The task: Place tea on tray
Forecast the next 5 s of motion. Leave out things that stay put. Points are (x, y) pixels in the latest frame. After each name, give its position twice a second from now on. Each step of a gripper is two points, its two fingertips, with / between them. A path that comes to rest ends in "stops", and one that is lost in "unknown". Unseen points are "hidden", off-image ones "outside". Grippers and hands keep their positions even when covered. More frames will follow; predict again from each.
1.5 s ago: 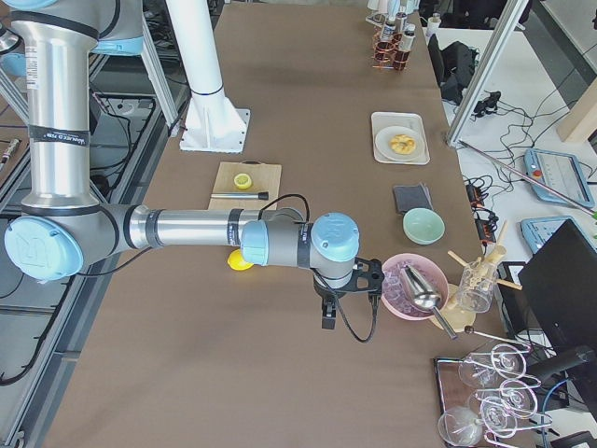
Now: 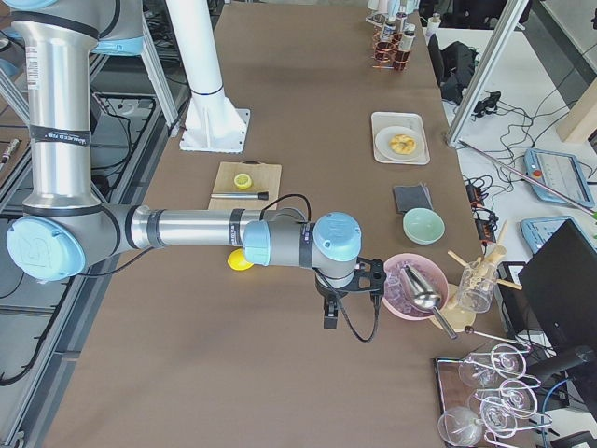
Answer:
robot's left gripper: outside outside (334, 1)/(332, 7) (348, 5)/(346, 11) (358, 10)/(355, 19) (371, 14)/(369, 23) (380, 11)/(379, 20) (385, 12)/(384, 21) (386, 17)/(385, 26) (385, 21)/(385, 27) (384, 22)/(384, 27)

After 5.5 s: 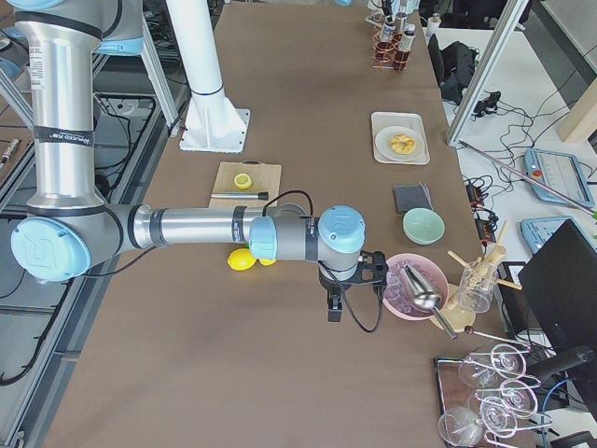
dark tea bottle with white cap: (384, 42) (384, 42) (386, 40) (387, 37) (388, 32) (389, 26) (386, 19) (379, 13) (372, 17) (365, 24) (358, 36)
robot's left gripper: (384, 22)/(384, 27) (385, 22)/(385, 27) (386, 22)/(386, 26) (389, 19)/(389, 23) (392, 15)/(392, 19) (392, 9)/(392, 12) (390, 1)/(390, 3) outside outside outside (357, 10)/(358, 12)

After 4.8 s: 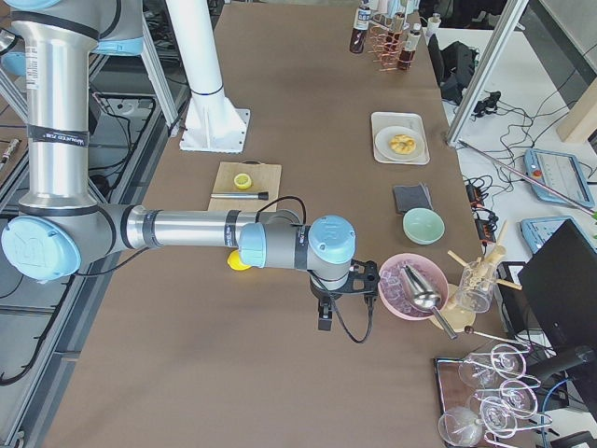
dark tea bottle with white cap: (360, 29) (354, 50) (348, 71) (342, 90) (339, 100) (339, 103) (339, 107) (337, 110) (333, 112) stops
robot's left gripper: (360, 6)/(361, 8) (349, 23)/(350, 26) (343, 48)/(344, 51) (338, 65)/(340, 69) (333, 77)/(334, 81) (334, 84)/(335, 89) (334, 87)/(335, 92) (334, 88)/(335, 94) (329, 92)/(330, 97) stops

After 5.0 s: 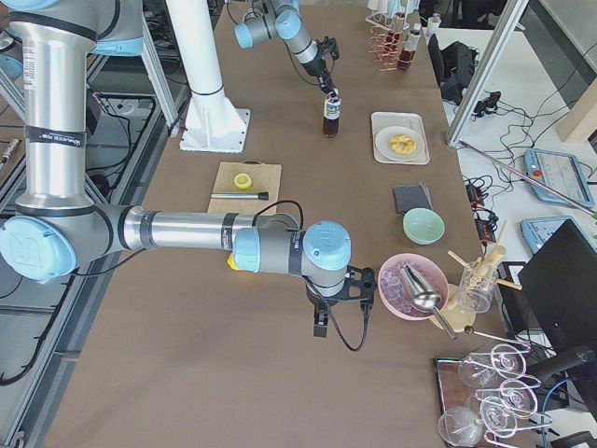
robot's left gripper: (330, 94)/(330, 99) (330, 95)/(331, 100) (330, 93)/(331, 103) (332, 85)/(333, 100) (341, 69)/(341, 83) (353, 39)/(353, 52) (358, 2)/(356, 16) outside outside outside outside
robot's right gripper: (324, 294)/(321, 328) (324, 294)/(321, 328) (325, 294)/(322, 328) (328, 291)/(325, 325) (342, 277)/(341, 312) (353, 250)/(355, 283) (365, 209)/(366, 238) (372, 159)/(371, 185) (361, 116)/(358, 137) (348, 95)/(343, 115) (328, 79)/(324, 95)

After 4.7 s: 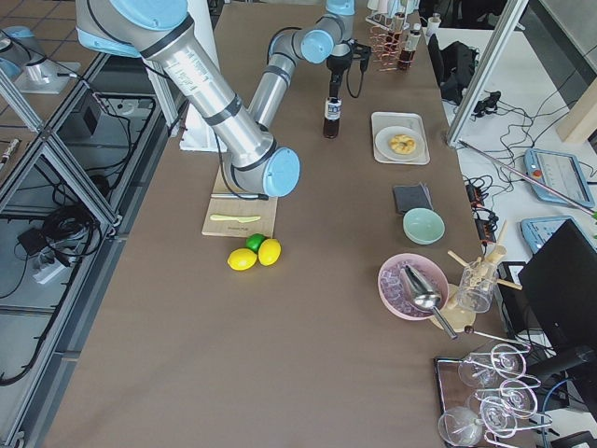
robot's right gripper: (339, 85)/(335, 103) (325, 80)/(322, 95) (335, 74)/(332, 88) (342, 75)/(341, 89) (337, 77)/(337, 90) (334, 79)/(333, 93) (333, 84)/(333, 97) (334, 88)/(334, 100) (335, 90)/(335, 99) stops

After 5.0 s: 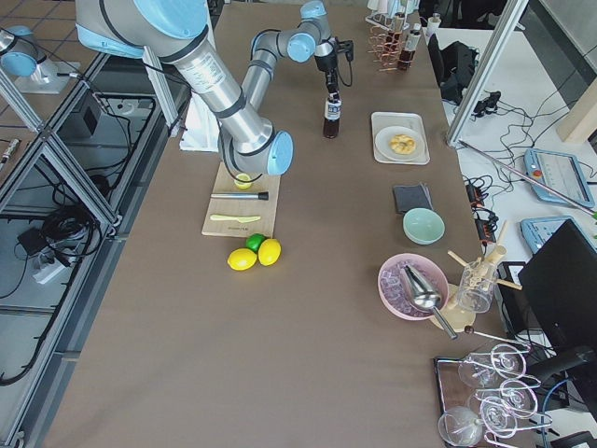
dark tea bottle with white cap: (332, 115) (342, 110) (352, 105) (369, 102) (392, 102) (399, 103) stops
robot's right gripper: (337, 92)/(336, 99) (338, 91)/(338, 96) (352, 81)/(351, 86) (380, 74)/(380, 79) (400, 77)/(401, 82) (405, 82)/(406, 87) (405, 82)/(405, 87) (404, 78)/(406, 89) (401, 62)/(403, 76) (385, 51)/(387, 66) (367, 84)/(372, 98)

